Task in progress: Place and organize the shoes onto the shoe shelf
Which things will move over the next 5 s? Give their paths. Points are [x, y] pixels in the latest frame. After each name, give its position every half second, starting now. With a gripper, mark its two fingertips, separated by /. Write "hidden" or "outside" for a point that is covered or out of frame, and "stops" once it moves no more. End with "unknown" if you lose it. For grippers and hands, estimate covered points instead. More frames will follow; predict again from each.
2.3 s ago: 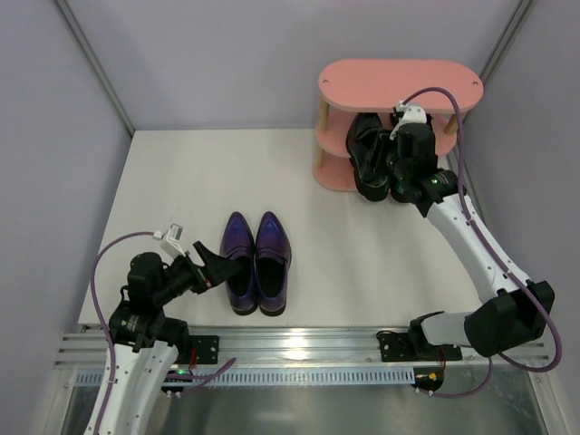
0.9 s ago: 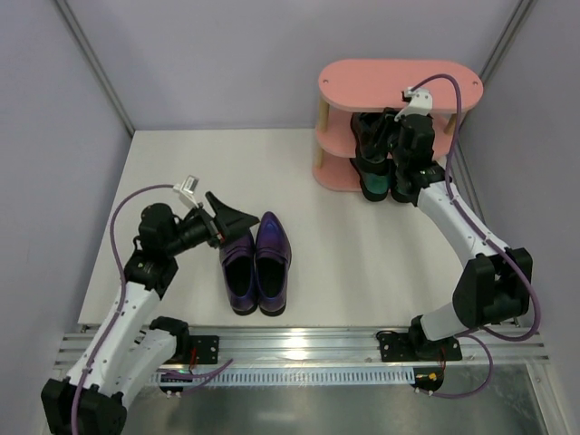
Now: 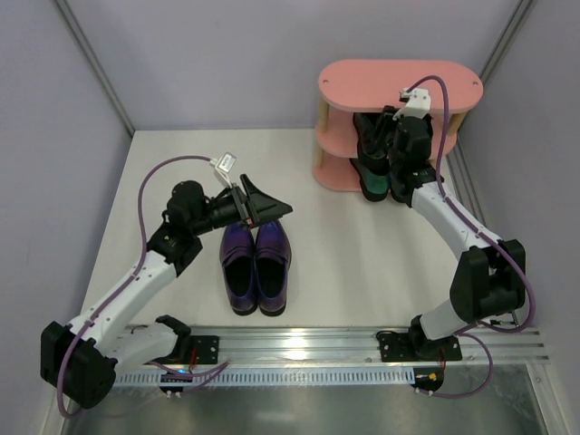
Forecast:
robot's left gripper: [281, 213]/[290, 207] [268, 225]/[278, 221] [262, 235]/[274, 231] [258, 241]/[270, 238] [256, 243]/[269, 240] [252, 252]/[265, 250] [243, 263]/[256, 263] [239, 268]/[253, 267] [238, 267]/[253, 266] [227, 271]/[247, 266] [217, 273]/[238, 266]
robot's right gripper: [381, 120]/[395, 122] [383, 119]/[398, 119] [386, 120]/[401, 118] [380, 120]/[409, 119] [377, 123]/[409, 124] [456, 167]/[457, 168] [457, 162]/[457, 163] [426, 161]/[426, 161] [428, 174]/[431, 176] [335, 243]/[361, 239] [274, 308]/[301, 288]

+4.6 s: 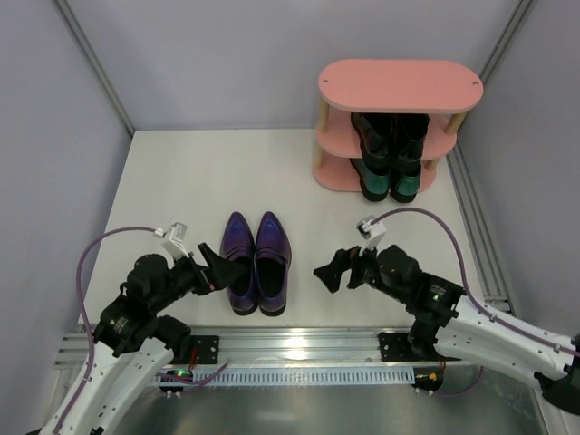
purple loafer: [272, 265] [272, 265] [275, 257] [285, 246] [287, 244] [276, 236] [286, 236] [296, 243] [290, 257] [288, 266] [288, 266]
robot's left gripper: [224, 271]/[244, 266] [214, 272]/[235, 266] [210, 275]/[232, 268] stops
robot's right gripper: [315, 271]/[339, 260] [263, 309]/[292, 291] [266, 299]/[299, 294] [315, 287]/[345, 275] [301, 281]/[325, 262] [285, 273]/[307, 254] [299, 271]/[318, 258] [310, 260]/[330, 247] [306, 303]/[325, 288] [297, 304]/[321, 284] [290, 291]/[317, 273]

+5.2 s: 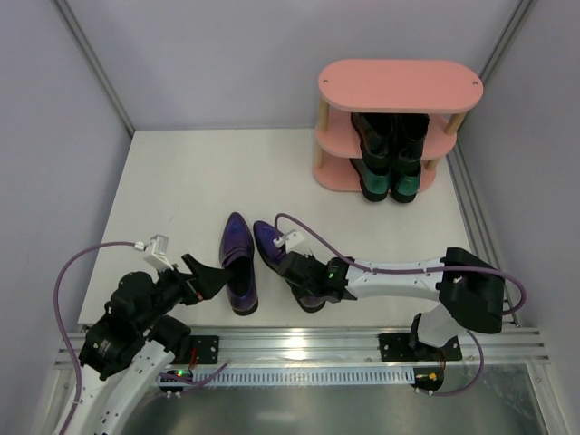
purple loafer: [288, 266] [306, 258] [349, 130] [419, 61] [432, 55] [428, 54] [419, 72] stops
robot's left gripper: [210, 277]/[230, 271] [209, 277]/[230, 271] [211, 274]/[233, 267] [209, 271]/[229, 267] [208, 272]/[228, 268] [208, 272]/[228, 268] [206, 272]/[226, 269] [202, 270]/[222, 266] [207, 277]/[233, 265] [222, 288]/[252, 280] [222, 287]/[251, 277]
robot's right gripper: [297, 283]/[308, 276] [316, 274]/[318, 273] [346, 175]/[348, 174] [435, 86]/[437, 86] [430, 82]/[432, 82] [430, 78]/[432, 78] [415, 67]/[452, 64] [430, 54]/[475, 56] [482, 112]/[530, 122] [352, 205]/[387, 198] [338, 229]/[372, 221]

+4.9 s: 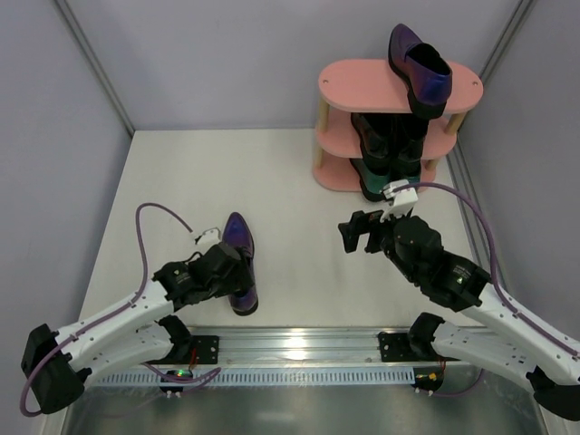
purple loafer: [239, 264] [238, 265] [247, 261] [272, 253] [292, 248] [292, 250] [292, 250] [292, 250] [295, 247] [299, 245] [301, 244]
robot's left gripper: [219, 287]/[250, 277] [226, 287]/[256, 277] [231, 282]/[259, 277] [251, 265]/[278, 271] [271, 256]/[294, 265] [271, 247]/[299, 260] [257, 268]/[284, 280] [263, 266]/[289, 277] [268, 264]/[288, 272] [267, 255]/[296, 269] [280, 253]/[294, 260]
robot's right gripper: [341, 224]/[375, 216] [335, 236]/[368, 228] [333, 242]/[366, 233] [339, 240]/[372, 232] [343, 239]/[377, 233] stops

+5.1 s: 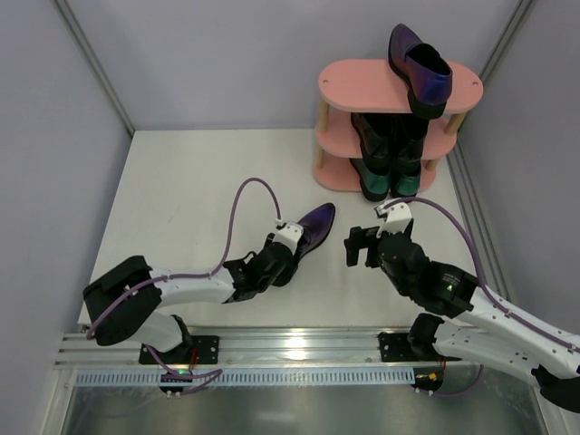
purple loafer: [301, 244] [287, 251] [298, 201] [334, 117] [337, 69] [337, 46] [338, 44] [339, 45] [345, 61] [347, 68] [347, 68]
robot's left gripper: [280, 253]/[294, 260] [265, 260]/[280, 266] [272, 217]/[291, 222] [307, 142]/[330, 148] [338, 92]/[361, 92] [325, 73]/[346, 69] [329, 78]/[349, 73] [331, 78]/[351, 74] [324, 73]/[361, 63] [326, 61]/[368, 52] [259, 31]/[295, 19]
robot's right gripper: [347, 240]/[381, 234] [356, 239]/[392, 234] [377, 240]/[413, 240] [379, 241]/[415, 242] [370, 241]/[405, 240] [367, 244]/[401, 240] [367, 244]/[402, 239] [367, 243]/[402, 237] [368, 242]/[403, 237] stops

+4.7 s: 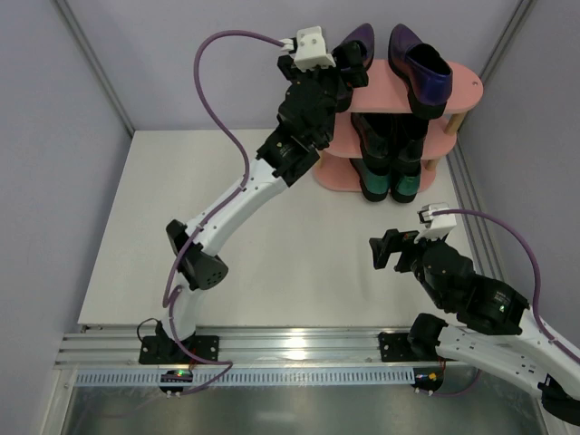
purple loafer: [347, 68] [347, 68] [347, 68] [348, 68] [352, 68] [356, 67] [356, 67] [357, 67] [360, 66] stops
robot's left gripper: [312, 54]/[356, 46] [241, 25]/[253, 19] [294, 59]/[294, 59] [313, 84]/[314, 84] [341, 98]/[341, 98] [323, 90]/[323, 90] [314, 59]/[314, 59] [331, 76]/[331, 75] [350, 80]/[351, 80] [336, 77]/[336, 76] [323, 58]/[325, 57]
robot's right gripper: [371, 239]/[407, 234] [370, 240]/[406, 235] [373, 234]/[409, 231] [374, 236]/[411, 234] [379, 237]/[416, 236] [384, 238]/[421, 237] [387, 237]/[424, 237] stops

